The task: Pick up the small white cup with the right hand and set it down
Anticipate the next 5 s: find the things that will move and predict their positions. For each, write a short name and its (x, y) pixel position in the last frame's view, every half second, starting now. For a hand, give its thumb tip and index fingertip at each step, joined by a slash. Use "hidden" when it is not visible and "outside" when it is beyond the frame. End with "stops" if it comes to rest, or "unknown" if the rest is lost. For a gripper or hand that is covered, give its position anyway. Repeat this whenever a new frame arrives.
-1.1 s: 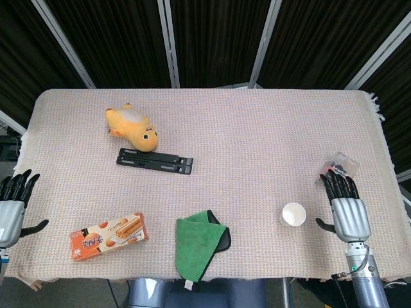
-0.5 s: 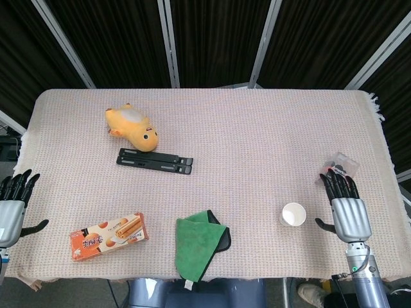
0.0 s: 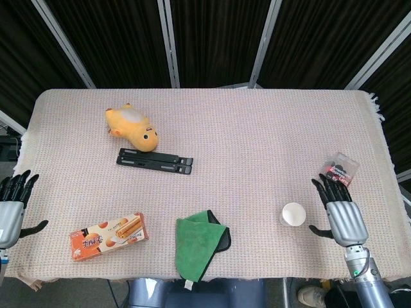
small white paper cup: (292, 215) (292, 215) (292, 215) (292, 215) (292, 216) (290, 215) (275, 203) (272, 201) (284, 196) (292, 193) (294, 193)
right robot hand: (310, 227)/(312, 180) (293, 237)/(289, 193) (289, 236)/(282, 197) (288, 234)/(282, 202) (289, 230)/(285, 205) (288, 225)/(286, 205) (272, 212)/(273, 194) (269, 210)/(270, 193) (288, 205)/(288, 185) (285, 206)/(281, 175) (283, 206)/(279, 178)

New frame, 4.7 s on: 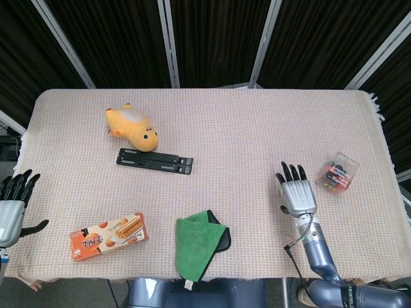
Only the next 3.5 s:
small white paper cup: (293, 193) (295, 193) (292, 193) (277, 193) (269, 196) (274, 200) (285, 202) (293, 202)
right robot hand: (281, 207)/(276, 175) (284, 205)/(280, 180) (284, 203)/(282, 184) (270, 202)/(272, 184) (262, 204)/(267, 187) (267, 206)/(273, 189) (278, 208)/(288, 183) (284, 209)/(297, 176)

